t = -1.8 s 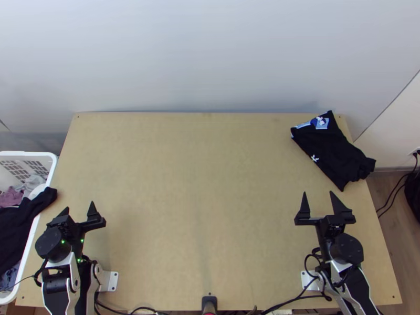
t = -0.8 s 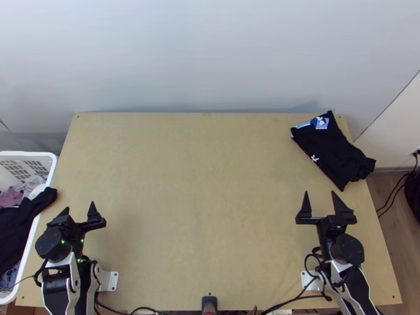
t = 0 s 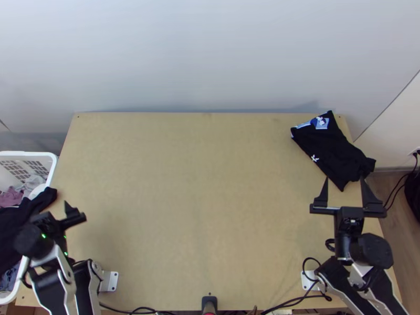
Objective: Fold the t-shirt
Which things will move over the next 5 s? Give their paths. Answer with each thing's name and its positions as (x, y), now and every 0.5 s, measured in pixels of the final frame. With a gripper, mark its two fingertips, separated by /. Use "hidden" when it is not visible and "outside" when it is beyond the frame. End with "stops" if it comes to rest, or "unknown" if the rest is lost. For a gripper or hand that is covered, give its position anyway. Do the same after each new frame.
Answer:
dark navy t-shirt: (14, 231) (14, 231) (14, 231) (14, 231) (14, 231) (16, 222) (23, 184) (120, 184) (179, 194) (215, 209) (230, 215)
robot's left gripper: (39, 211)/(68, 201) (4, 212)/(30, 195) outside outside outside outside outside (106, 138)/(106, 138) (189, 159)/(189, 159) (260, 195)/(263, 197) (245, 202)/(268, 218)
robot's right gripper: (326, 175)/(362, 176) (331, 169)/(368, 170) (330, 172)/(366, 173) (327, 174)/(363, 174) (326, 173)/(361, 173) (332, 169)/(368, 171) (341, 163)/(379, 167) (353, 159)/(392, 166) (364, 163)/(403, 173) (377, 168)/(415, 182) (367, 169)/(404, 181)

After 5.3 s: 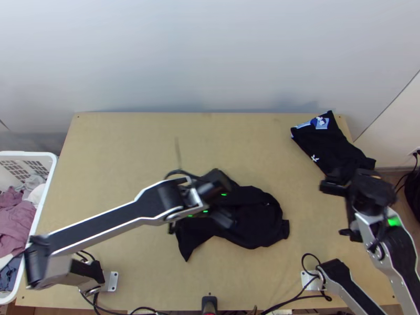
dark navy t-shirt: (230, 215) (230, 215) (230, 214) (230, 213) (230, 213) (220, 175) (211, 136) (226, 127) (248, 110) (254, 138) (229, 188)
robot's left gripper: (208, 198)/(230, 213) (174, 202)/(195, 215) (173, 207)/(194, 218) (176, 212)/(193, 222) (188, 211)/(188, 211) (171, 158)/(171, 158) (124, 110)/(124, 110) (107, 78)/(107, 78) (134, 45)/(134, 45) (171, 100)/(171, 100) (154, 193)/(154, 193)
robot's right gripper: (335, 166)/(369, 171) (279, 169)/(307, 167) (243, 187)/(267, 181) (242, 190)/(254, 186) (251, 179)/(251, 179) (270, 138)/(270, 138) (310, 93)/(310, 93) (350, 72)/(350, 72) (393, 56)/(393, 56) (344, 108)/(344, 108) (282, 185)/(282, 185)

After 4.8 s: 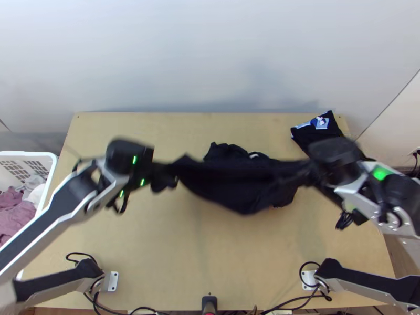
dark navy t-shirt: (241, 179) (209, 202) (202, 206) (201, 207) (201, 207) (201, 207) (201, 207) (201, 206) (201, 204) (200, 202) (199, 198)
robot's left gripper: (168, 163)/(168, 163) (132, 213)/(132, 213) (129, 201)/(129, 201) (133, 184)/(153, 180) (149, 212)/(170, 219) (164, 233)/(182, 250) (180, 247)/(193, 271) (179, 253)/(189, 275) (182, 258)/(184, 261) (176, 239)/(176, 239) (166, 222)/(166, 222)
robot's right gripper: (299, 159)/(299, 159) (267, 213)/(272, 210) (250, 192)/(277, 183) (266, 154)/(294, 155) (283, 159)/(309, 163) (288, 161)/(313, 166) (294, 161)/(319, 169) (291, 161)/(316, 168) (274, 187)/(298, 190) (261, 212)/(283, 210) (263, 200)/(266, 200)

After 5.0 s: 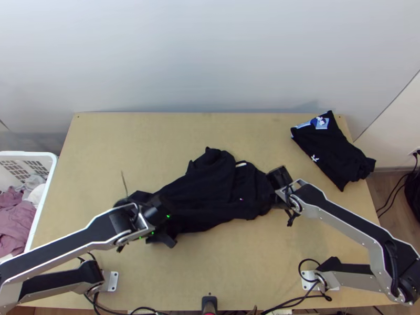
dark navy t-shirt: (199, 198) (194, 183) (203, 148) (221, 138) (227, 139) (217, 155) (207, 171) (205, 171) (206, 175) (209, 179) (209, 179)
robot's left gripper: (166, 222)/(166, 222) (145, 173)/(145, 173) (114, 120)/(114, 120) (65, 76)/(65, 76) (41, 98)/(41, 98) (100, 126)/(100, 126) (124, 126)/(124, 126) (127, 120)/(127, 120) (125, 125)/(137, 122) (124, 152)/(141, 149) (123, 210)/(145, 211)
robot's right gripper: (263, 200)/(266, 200) (282, 153)/(282, 153) (315, 101)/(315, 101) (394, 61)/(394, 61) outside (337, 106)/(337, 106) (289, 105)/(289, 105) (272, 101)/(272, 101) (252, 107)/(270, 105) (259, 104)/(286, 103) (280, 131)/(309, 131)

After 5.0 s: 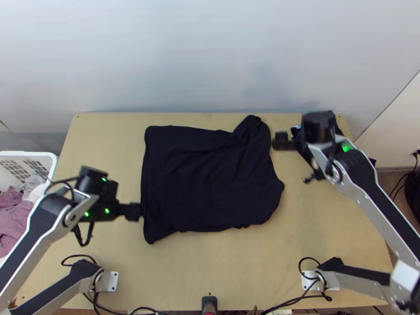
dark navy t-shirt: (209, 179) (209, 179) (209, 179) (210, 176) (213, 171) (213, 171) (213, 171) (211, 167) (206, 158) (203, 149) (207, 142)
robot's left gripper: (123, 210)/(145, 211) (137, 226)/(157, 232) (145, 230)/(157, 233) (151, 201)/(151, 201) (138, 169)/(138, 169) (135, 163)/(135, 163) (134, 164)/(134, 164) (132, 166)/(132, 166) (124, 165)/(124, 165) (121, 154)/(121, 154) (91, 113)/(91, 113)
robot's right gripper: (280, 131)/(309, 131) (277, 172)/(305, 171) (262, 203)/(286, 199) (248, 223)/(271, 215) (231, 238)/(252, 226) (229, 224)/(249, 215) (236, 220)/(251, 212) (242, 210)/(242, 210) (263, 177)/(263, 177) (287, 148)/(287, 148) (327, 107)/(327, 107)

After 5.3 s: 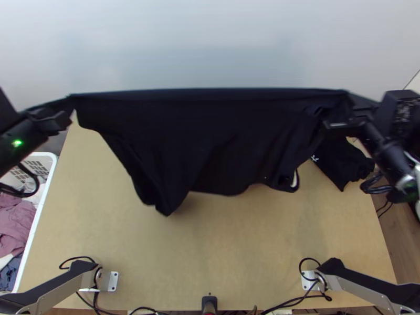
dark navy t-shirt: (209, 138) (211, 130) (217, 154) (217, 199) (214, 198) (213, 193) (216, 191) stops
robot's left gripper: (71, 94)/(71, 94) (29, 78)/(29, 78) (9, 111)/(9, 111) (43, 161)/(43, 161) (111, 149)/(111, 149) (129, 142)/(129, 142) (142, 141)/(142, 141) (146, 140)/(149, 139) (143, 143)/(154, 139) (151, 157)/(162, 154) (153, 152)/(161, 150)
robot's right gripper: (351, 90)/(351, 90) (409, 69)/(409, 69) outside outside (312, 139)/(313, 138) (285, 120)/(285, 120) (272, 118)/(272, 118) (265, 121)/(265, 121) (261, 122)/(261, 122) stops

